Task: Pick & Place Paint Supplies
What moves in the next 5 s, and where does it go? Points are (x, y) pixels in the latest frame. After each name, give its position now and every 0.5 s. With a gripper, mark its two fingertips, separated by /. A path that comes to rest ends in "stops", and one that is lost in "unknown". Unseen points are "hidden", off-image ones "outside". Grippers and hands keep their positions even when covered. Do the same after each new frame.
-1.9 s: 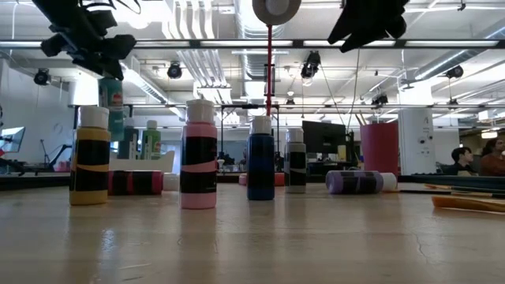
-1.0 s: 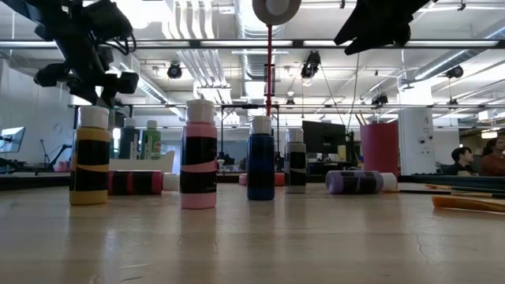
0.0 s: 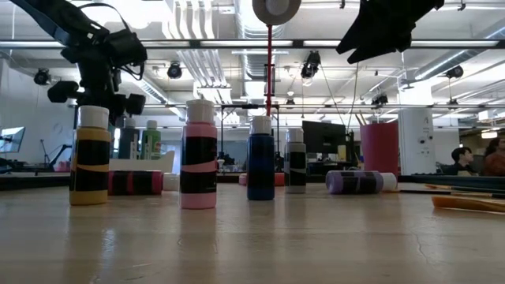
robot's left gripper: (98, 116)/(109, 117) (94, 112)/(118, 115) (87, 70)/(112, 71) (119, 52)/(136, 37) outside outside outside outside (180, 11)/outside (172, 10)/outside (141, 16)/outside
robot's right gripper: (338, 52)/(348, 62) (338, 52)/(348, 62) (339, 52)/(348, 61) (334, 46)/(343, 56) (327, 27)/(335, 40) (351, 8)/(356, 20) (348, 10)/(353, 21) stops

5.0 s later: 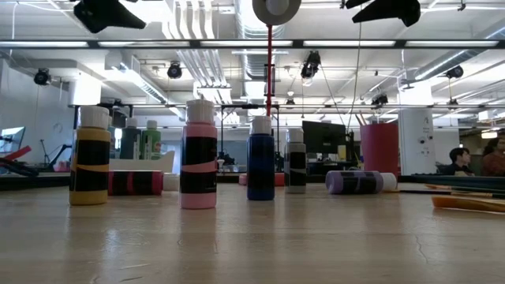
orange paint bottle: hidden hidden hidden hidden hidden hidden hidden hidden (26, 133) (73, 114) (132, 100)
robot's left gripper: (141, 16)/outside (96, 19)/outside (14, 71)/(14, 48) outside outside outside outside outside (2, 151)/(19, 143) (93, 83)/(102, 79) (148, 72)/(157, 73)
robot's right gripper: (347, 8)/(353, 20) (347, 8)/(353, 21) (347, 10)/(352, 21) (347, 9)/(353, 22) (353, 22)/(359, 32) stops

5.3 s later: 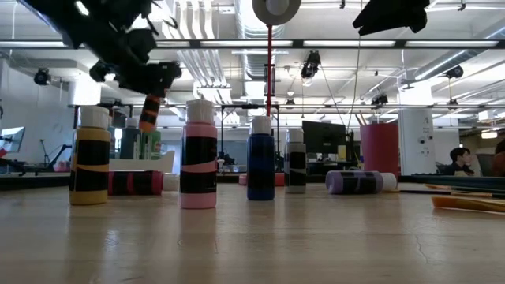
orange paint bottle: (151, 107) (156, 123) (159, 138) (158, 149) (158, 157) (158, 160) stops
robot's left gripper: (151, 87)/(160, 88) (149, 103)/(157, 103) (156, 122)/(165, 123) (154, 135)/(163, 136) (156, 138)/(165, 139) (153, 137)/(168, 139) (159, 102)/(174, 101) (186, 93)/(192, 85) (173, 68)/(170, 57) (121, 57)/(111, 41) (66, 50)/(45, 24)
robot's right gripper: (354, 27)/(359, 34) (354, 32)/(359, 38) (354, 46)/(361, 52) stops

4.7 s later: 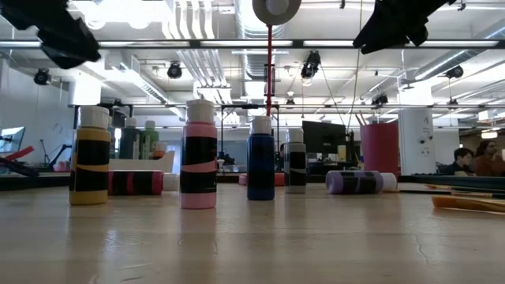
black-handled paintbrush: (462, 189) (462, 189) (462, 189) (462, 189) (462, 189) (462, 189) (462, 189) (462, 189) (462, 189) (464, 189) (455, 160)
robot's left gripper: (93, 43)/(79, 20) (65, 70)/(44, 50) (64, 83)/(43, 66) (64, 75)/(43, 57) (64, 60)/(44, 38) (63, 61)/(43, 39) stops
robot's right gripper: (354, 46)/(362, 53) (353, 45)/(362, 53) (352, 45)/(363, 54) (408, 104)/(423, 107) (416, 145)/(436, 143) (416, 171)/(435, 165) (418, 188)/(437, 183) (421, 188)/(437, 183) (428, 191)/(438, 188) (435, 190)/(436, 190) (433, 166)/(433, 166)

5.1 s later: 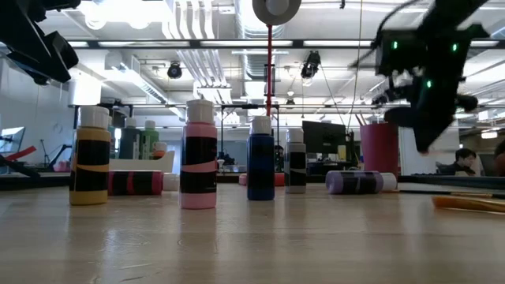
black-handled paintbrush: (453, 152) (413, 99) (381, 71) (368, 82) (366, 104) (365, 124) (367, 136) (372, 142) (377, 147) stops
robot's left gripper: (60, 62)/(41, 39) (60, 62)/(41, 39) (61, 62)/(41, 40) (68, 61)/(49, 41) (71, 61)/(54, 42) stops
robot's right gripper: (422, 150)/(422, 150) (386, 69)/(387, 69) (350, 36)/(350, 36) (354, 53)/(354, 53) (356, 73)/(356, 73) (347, 96)/(347, 96) (345, 108)/(345, 108) (336, 106)/(341, 106) (325, 90)/(336, 90) (323, 61)/(331, 61) (322, 29)/(327, 31)

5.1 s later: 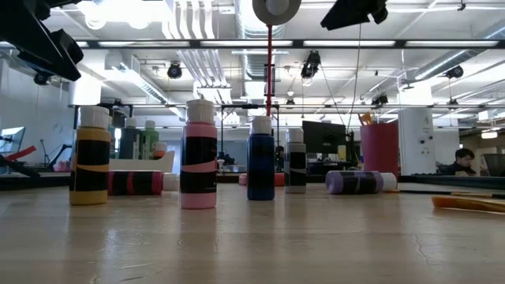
purple paint bottle: (361, 182) (361, 182) (361, 182) (361, 182) (361, 182) (361, 182) (361, 182) (361, 182) (361, 182) (359, 180) (339, 64)
robot's right gripper: (322, 26)/(327, 29) (322, 17)/(325, 20) (355, 33)/(357, 39) (395, 68)/(399, 74) (411, 128)/(409, 128) (411, 151)/(402, 147) (395, 173)/(383, 165) (393, 186)/(381, 178) (368, 183)/(353, 174) (355, 188)/(347, 182) (339, 85)/(335, 85)

